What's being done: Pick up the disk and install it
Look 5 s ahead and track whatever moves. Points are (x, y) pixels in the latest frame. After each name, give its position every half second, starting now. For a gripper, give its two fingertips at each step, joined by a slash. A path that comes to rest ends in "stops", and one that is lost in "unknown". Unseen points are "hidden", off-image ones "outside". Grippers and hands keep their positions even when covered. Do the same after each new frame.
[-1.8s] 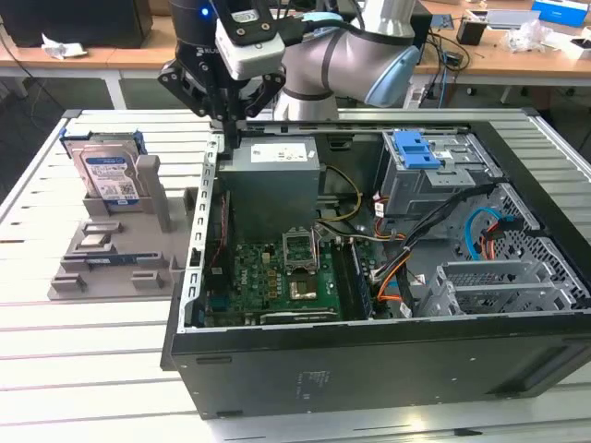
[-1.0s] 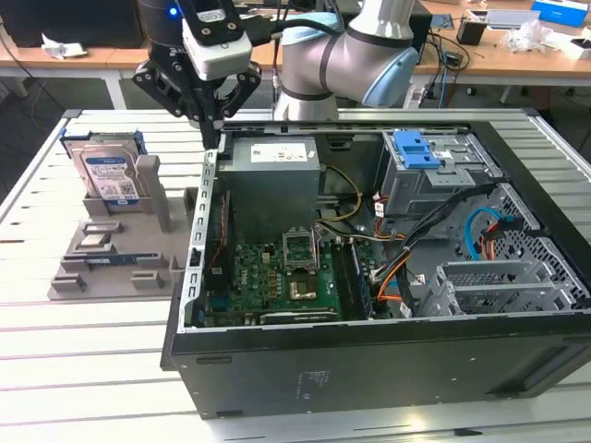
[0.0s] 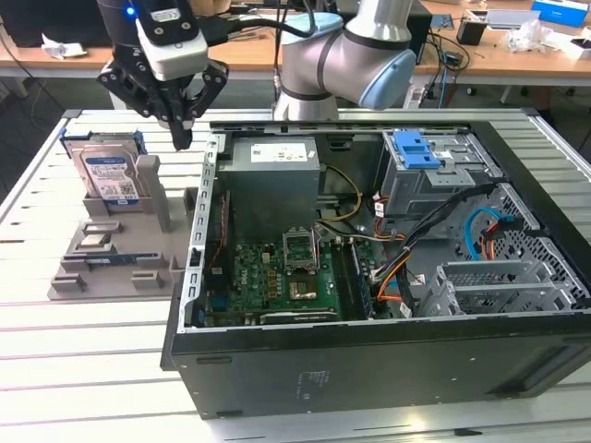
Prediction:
black robot gripper: (178, 150)/(187, 148) (159, 150)/(167, 148) (144, 150)/(152, 149) (128, 150)/(136, 149) (111, 150)/(120, 149) (95, 150)/(103, 149) (78, 150)/(86, 149) (60, 150)/(68, 149) (42, 151)/(50, 149) (29, 150)/(37, 148) (34, 140)/(42, 138)

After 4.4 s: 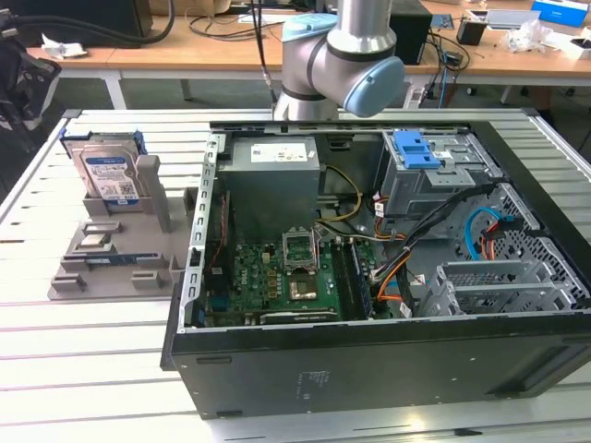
black robot gripper: (28, 151)/(36, 150) (33, 142)/(41, 140) (36, 136)/(43, 134) stops

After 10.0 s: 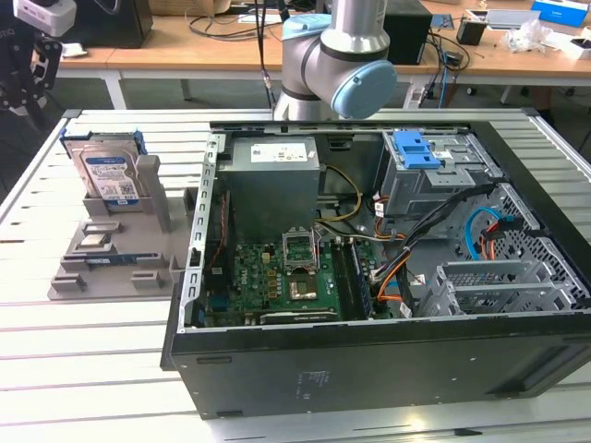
black robot gripper: (40, 133)/(45, 129) (40, 133)/(45, 129) (40, 133)/(45, 128) (40, 133)/(45, 128) (40, 133)/(45, 128) (40, 133)/(44, 128) (40, 133)/(44, 128) (39, 133)/(44, 128) (37, 135)/(45, 126) (35, 137)/(46, 124) (31, 142)/(50, 119)

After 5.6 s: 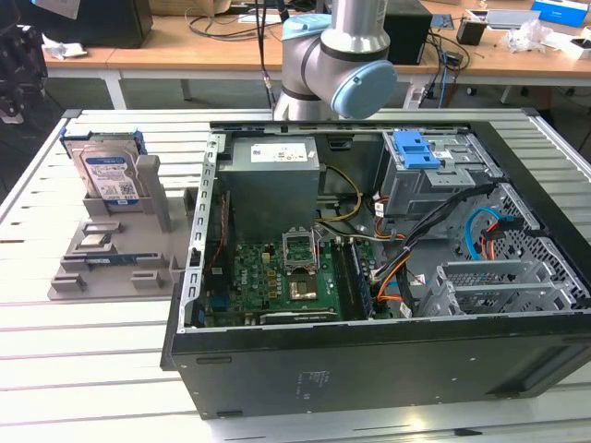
black robot gripper: (28, 145)/(54, 116) (32, 140)/(55, 114) (39, 132)/(59, 109) (49, 121)/(65, 99) (57, 114)/(69, 93) (62, 113)/(75, 97) (66, 116)/(79, 102) (68, 123)/(82, 108) (70, 133)/(84, 117) (76, 141)/(88, 125) (80, 147)/(91, 132)

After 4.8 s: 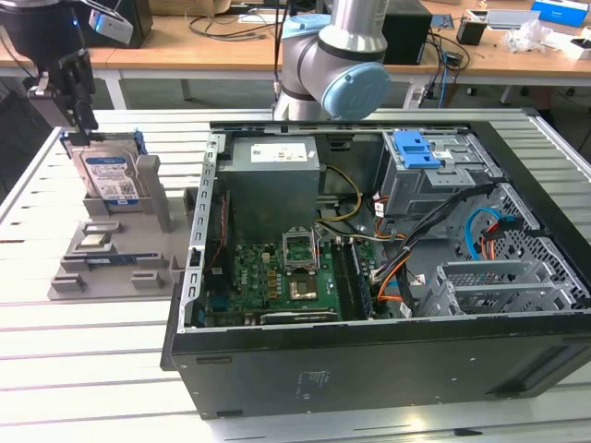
black robot gripper: (79, 145)/(90, 129) (82, 150)/(93, 135) (85, 156)/(95, 141) (88, 162)/(96, 146) (89, 164)/(97, 148) (89, 166)/(97, 150) (90, 168)/(98, 152) stops

